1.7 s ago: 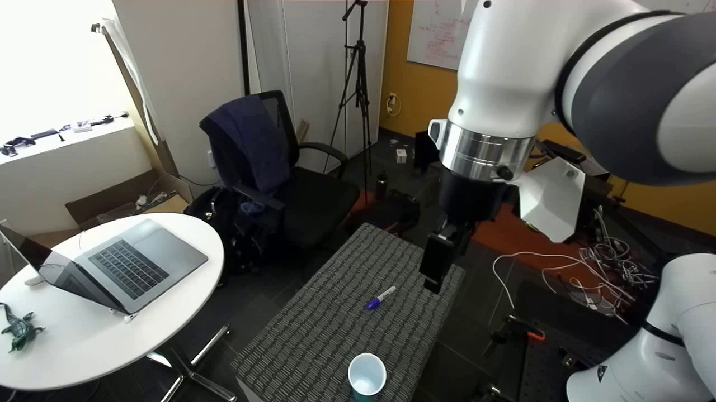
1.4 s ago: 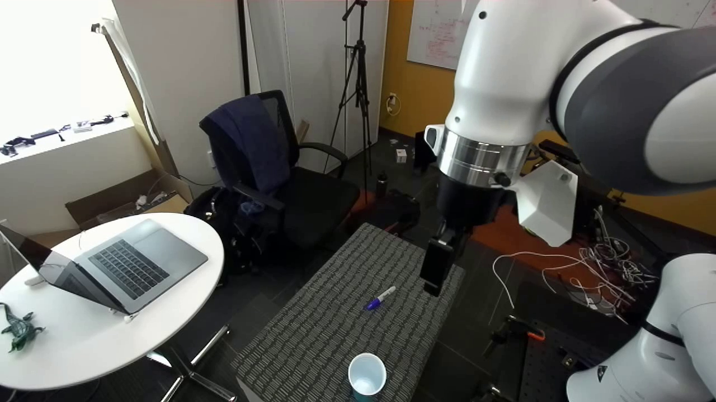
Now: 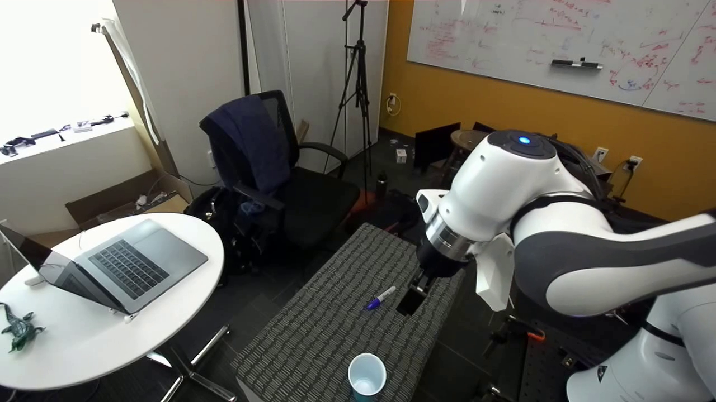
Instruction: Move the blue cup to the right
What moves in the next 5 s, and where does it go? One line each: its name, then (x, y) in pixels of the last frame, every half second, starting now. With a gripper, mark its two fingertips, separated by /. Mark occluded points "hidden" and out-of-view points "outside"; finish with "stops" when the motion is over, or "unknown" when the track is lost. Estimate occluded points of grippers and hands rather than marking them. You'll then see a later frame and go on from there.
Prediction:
gripper: (417, 277)/(401, 309) (410, 284)/(393, 313) (405, 293)/(389, 322) (403, 301)/(388, 330) (403, 302)/(388, 331) (402, 312)/(388, 341) (397, 321)/(384, 349) (392, 329)/(380, 356) (386, 343)/(376, 371) (378, 346)/(367, 374) (372, 355)/(365, 372)

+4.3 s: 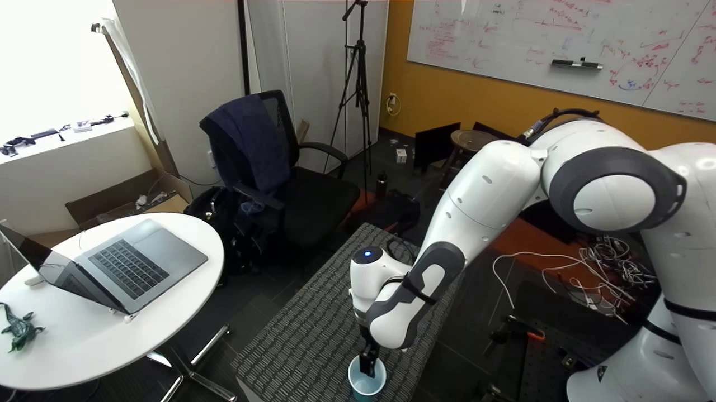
blue cup: (367, 379) (364, 378) (361, 377) (358, 368) (356, 344) (353, 320) (363, 290) (375, 265) (379, 253) (380, 247) (381, 240)
gripper: (382, 346)/(372, 374) (374, 349)/(364, 374) (370, 359)/(366, 368) (365, 362)/(365, 363) (357, 343)/(357, 344) (356, 312)/(356, 313) (370, 281)/(370, 282) (384, 258)/(384, 258) (389, 243)/(388, 243) (390, 234)/(390, 234) (391, 234)/(391, 234)

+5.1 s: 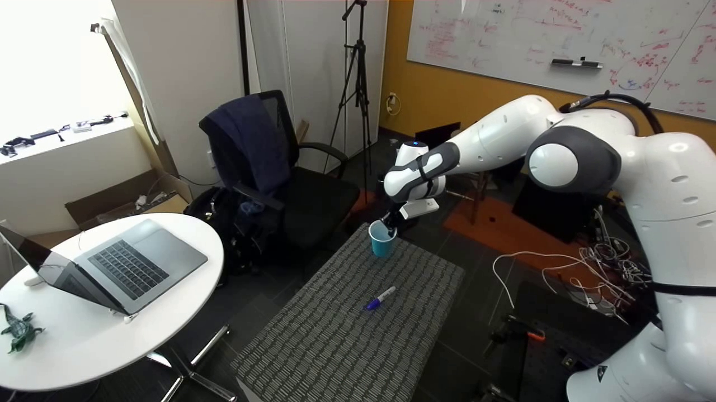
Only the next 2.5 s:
blue cup: (381, 238) (381, 244) (382, 251) stops
gripper: (392, 235)/(391, 235) (393, 243)/(392, 243) (391, 248)/(391, 248) (393, 248)/(384, 250) (396, 244)/(378, 248) (400, 238)/(381, 242)

